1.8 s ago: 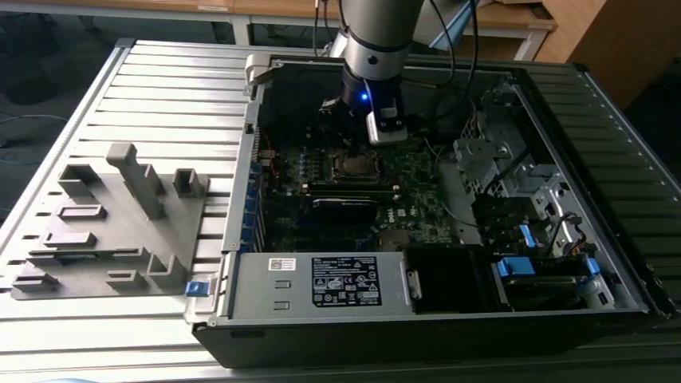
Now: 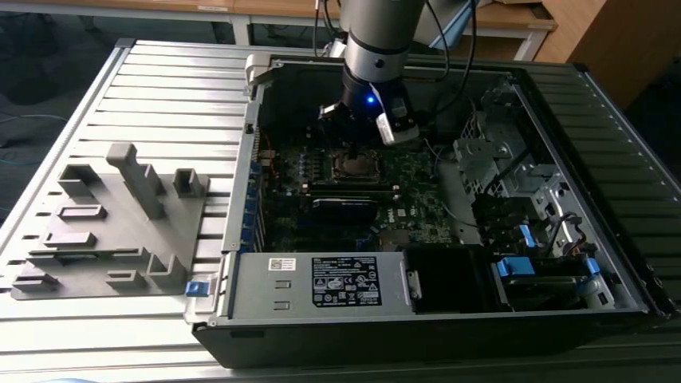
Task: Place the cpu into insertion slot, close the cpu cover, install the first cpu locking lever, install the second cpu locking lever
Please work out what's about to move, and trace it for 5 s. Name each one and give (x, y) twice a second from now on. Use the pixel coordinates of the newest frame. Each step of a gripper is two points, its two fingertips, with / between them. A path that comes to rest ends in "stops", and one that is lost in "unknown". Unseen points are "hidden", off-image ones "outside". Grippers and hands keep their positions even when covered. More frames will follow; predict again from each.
gripper: (355, 153)/(355, 153) (356, 153)/(355, 153) (357, 153)/(357, 153) (357, 154)/(357, 154) (355, 155)/(355, 155) (355, 155)/(354, 155) (351, 155)/(350, 155) (350, 157)/(349, 157) (349, 159)/(349, 159) (345, 161)/(344, 161) (343, 162)/(343, 162)

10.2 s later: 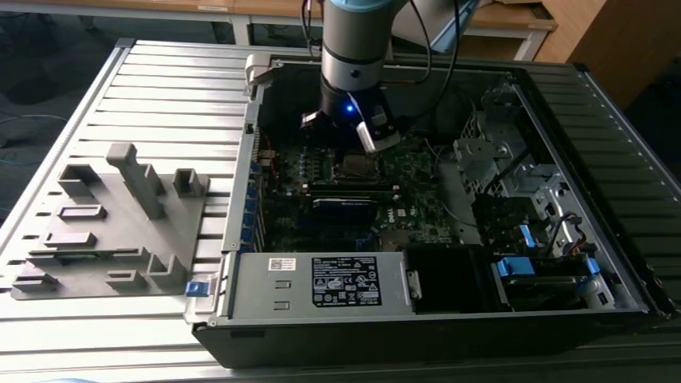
gripper: (343, 156)/(342, 156) (343, 154)/(343, 154) (344, 154)/(344, 154) (347, 154)/(347, 154) (352, 154)/(352, 154) (358, 154)/(358, 154) stops

